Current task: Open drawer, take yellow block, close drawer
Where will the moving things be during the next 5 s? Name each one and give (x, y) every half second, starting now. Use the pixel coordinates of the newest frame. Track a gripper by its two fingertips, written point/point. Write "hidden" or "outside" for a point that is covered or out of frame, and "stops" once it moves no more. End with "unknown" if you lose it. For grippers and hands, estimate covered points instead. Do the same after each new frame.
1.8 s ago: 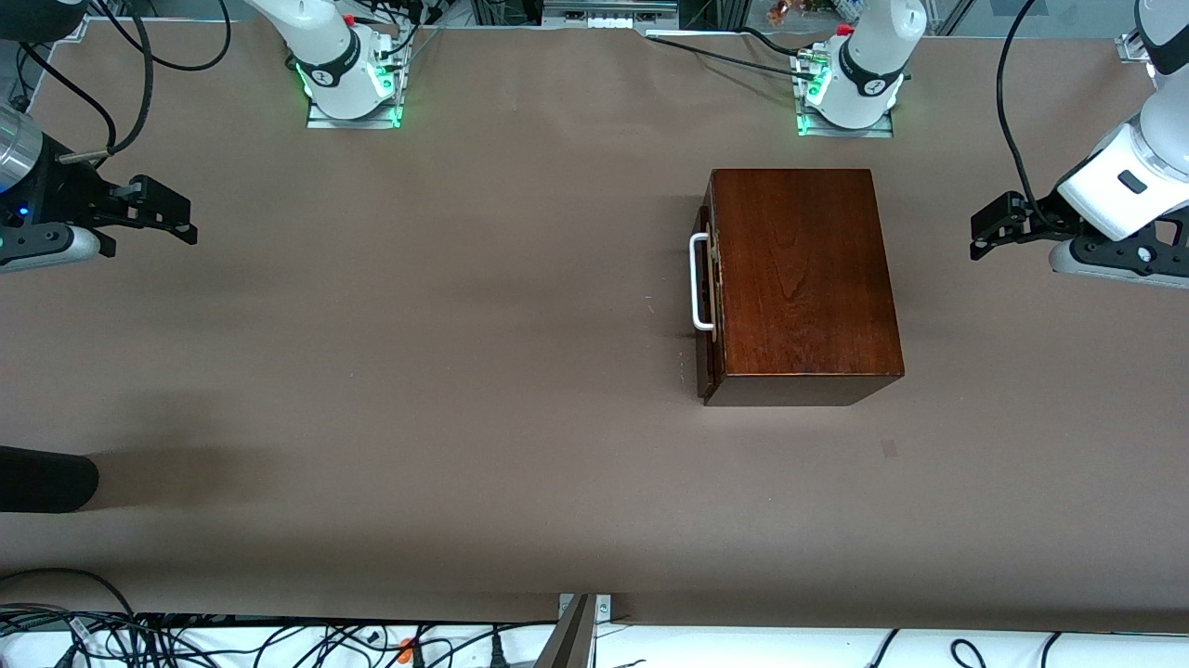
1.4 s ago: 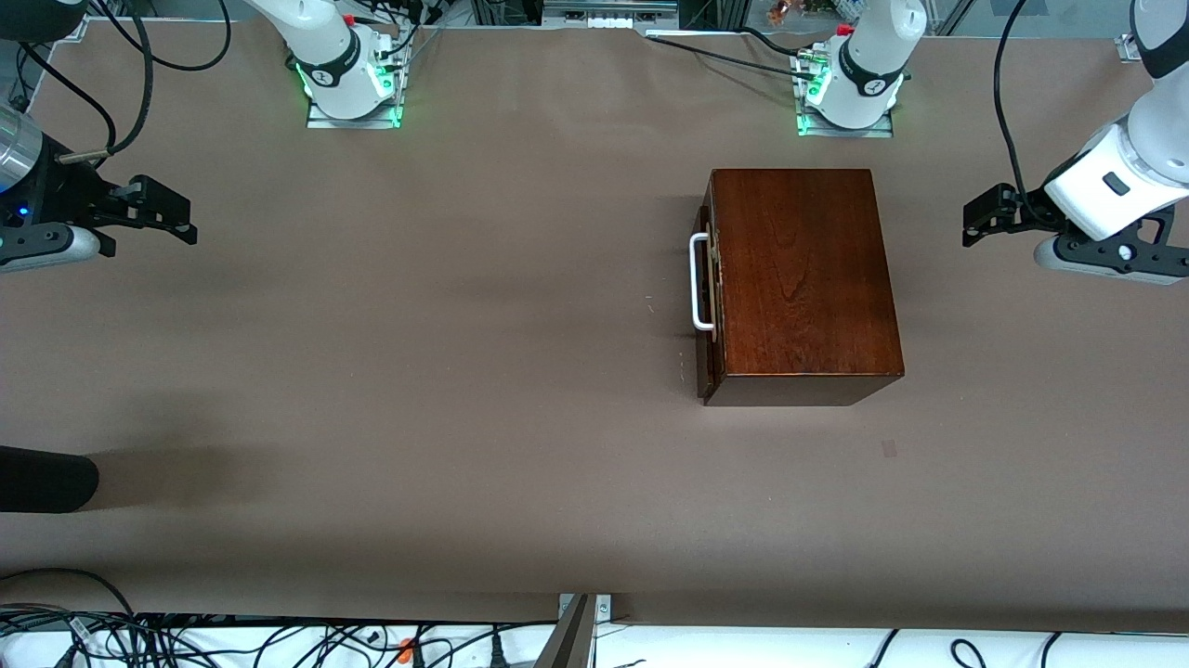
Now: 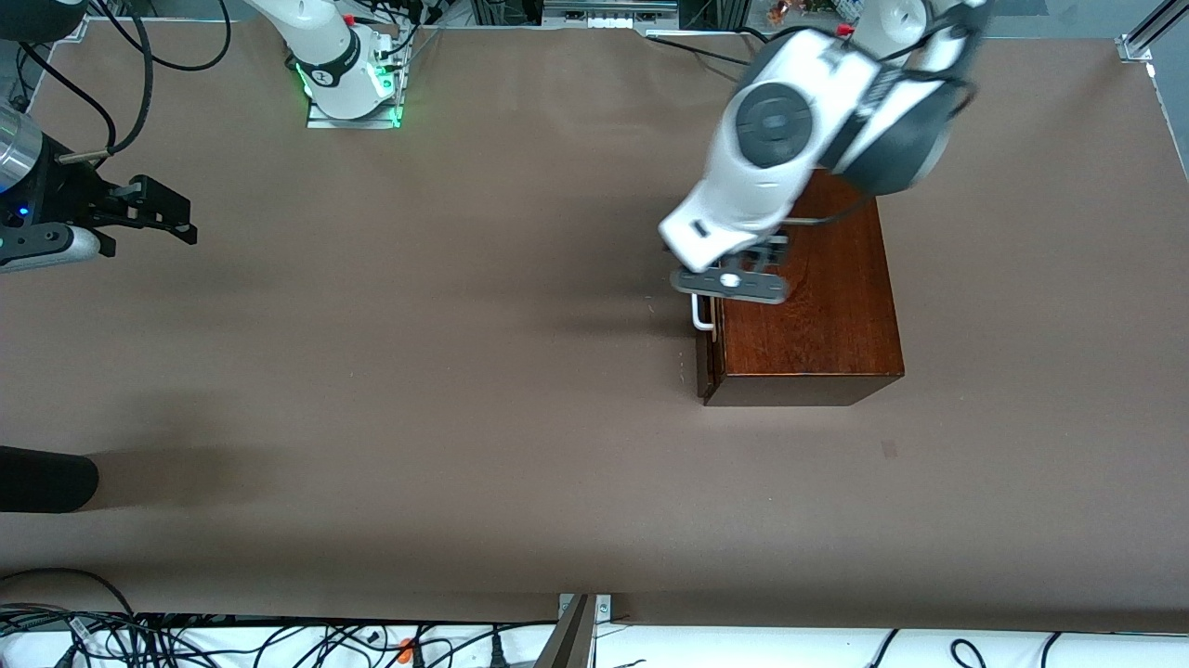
wooden drawer with white handle: (778, 286) (778, 286) (778, 286) (778, 286) (778, 286) (778, 286) (775, 286) (762, 286) (747, 286) stops
robot's left gripper: (686, 256)/(748, 264) (635, 248)/(690, 252) (643, 265)/(694, 265) (643, 275)/(693, 274) (649, 276)/(699, 274) (651, 278)/(700, 275) (645, 281)/(695, 278) (614, 281)/(665, 279) (597, 279)/(648, 278) (611, 276)/(663, 273) (618, 286)/(667, 283)

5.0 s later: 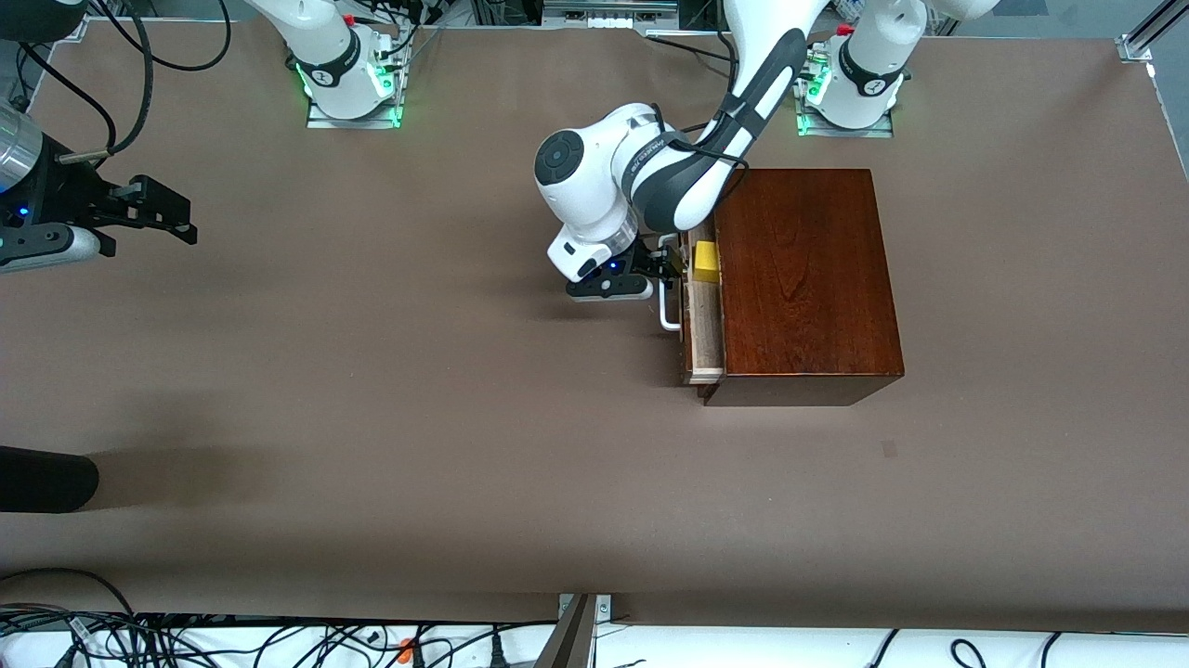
wooden drawer with white handle: (747, 286) (724, 286) stops
yellow block: (710, 260) (688, 260) stops
robot's left gripper: (618, 286)/(667, 283) (589, 280)/(640, 279) (573, 273)/(625, 273) (637, 265)/(699, 266) (800, 277)/(872, 282) (938, 257)/(1013, 269) (965, 252)/(1039, 260) stops
robot's right gripper: (116, 248)/(191, 237) (116, 248)/(191, 237) (116, 248)/(191, 237) (116, 248)/(190, 238) (116, 248)/(191, 238) (117, 248)/(191, 238) (191, 249)/(255, 226) (313, 210)/(365, 159) (490, 195)/(526, 137) (608, 233)/(624, 179) (663, 257)/(671, 206)

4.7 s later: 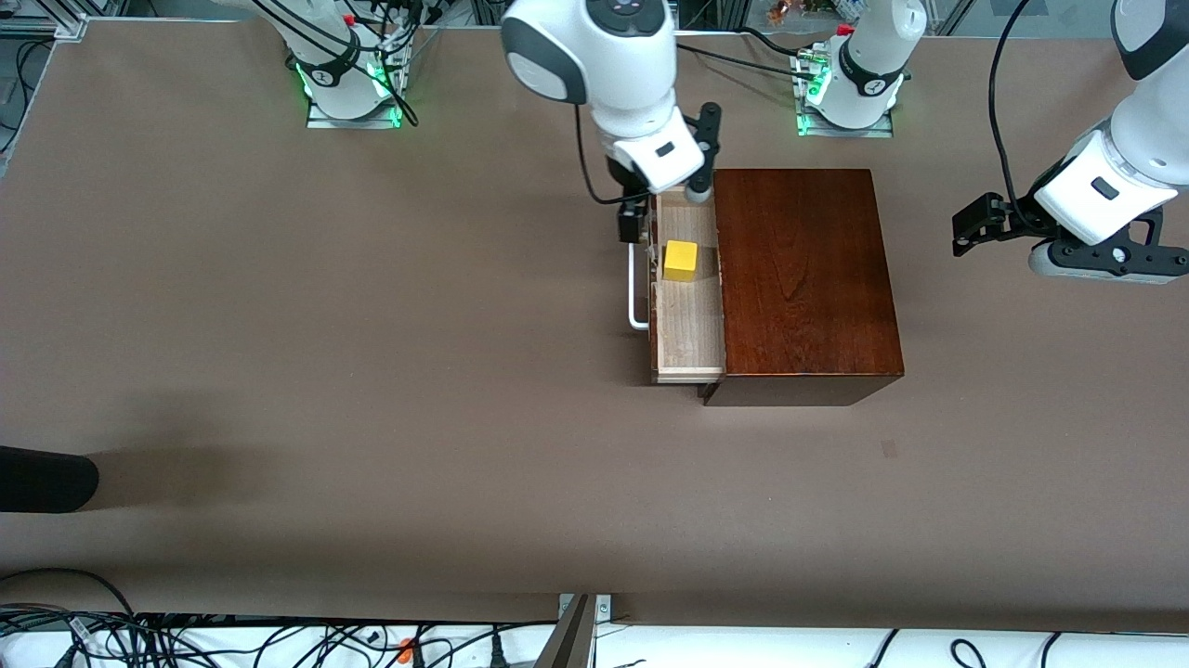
yellow block: (680, 260) (680, 260) (680, 260) (680, 260) (680, 260) (680, 260) (671, 258) (552, 283) (434, 308) (350, 324) (332, 323)
robot's left gripper: (958, 249)/(1032, 255) (958, 248)/(1032, 254) (958, 248)/(1032, 254) (958, 248)/(1032, 254) (957, 247)/(1031, 253) (957, 246)/(1031, 253) (956, 240)/(1029, 246) (955, 219)/(1029, 225) (881, 211)/(939, 245) (761, 228)/(790, 284) (641, 243)/(655, 301)
robot's right gripper: (635, 240)/(647, 187) (667, 274)/(673, 226) (672, 272)/(676, 226) (674, 282)/(678, 236) (676, 283)/(680, 239) (677, 277)/(679, 251) (677, 268)/(682, 241) (626, 259)/(645, 227) (427, 313)/(461, 285) (318, 330)/(355, 309) (307, 325)/(341, 314)

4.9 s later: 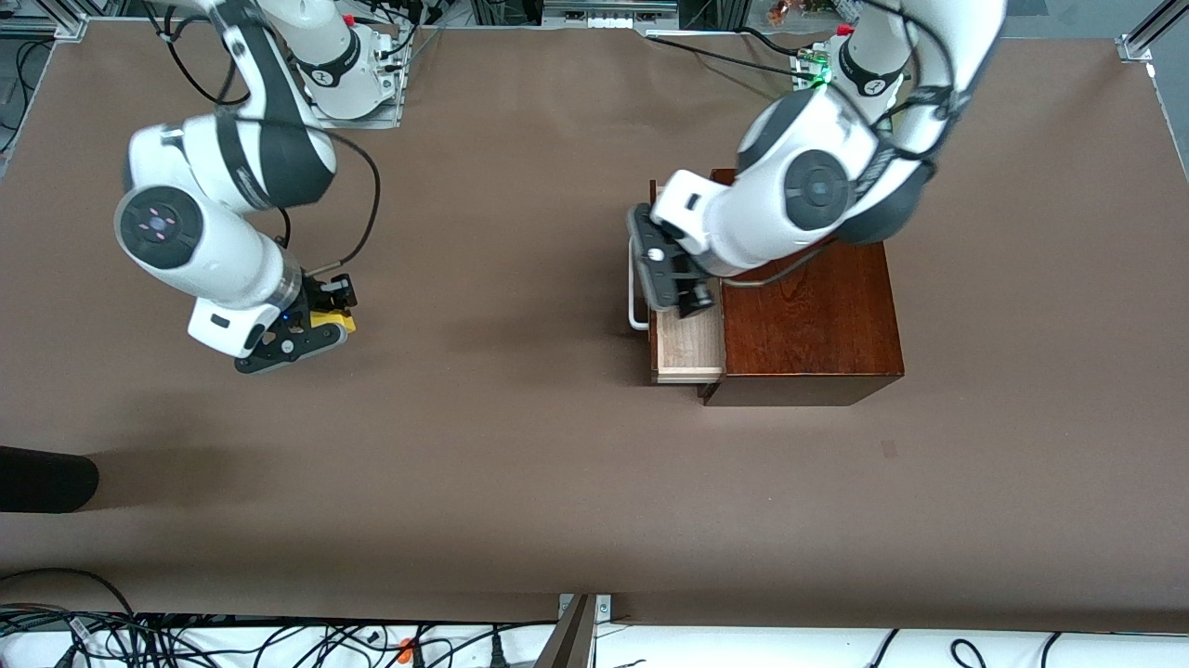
wooden drawer with white handle: (715, 286) (715, 286) (715, 286) (724, 286) (756, 286) (770, 286) stops
robot's left gripper: (653, 241)/(669, 299) (608, 249)/(607, 302) (614, 259)/(608, 308) (628, 262)/(620, 310) (664, 264)/(658, 313) (676, 271)/(672, 321) (681, 272)/(677, 323) (679, 272)/(676, 323) (744, 247)/(766, 304) (867, 266)/(917, 322) (959, 276)/(1030, 318)
robot's right gripper: (307, 323)/(342, 311) (312, 330)/(343, 322) (314, 329)/(343, 326) (310, 328)/(340, 328) (260, 341)/(314, 341) (198, 267)/(265, 265) (158, 237)/(227, 231) (116, 226)/(188, 222) (89, 227)/(167, 228) stops

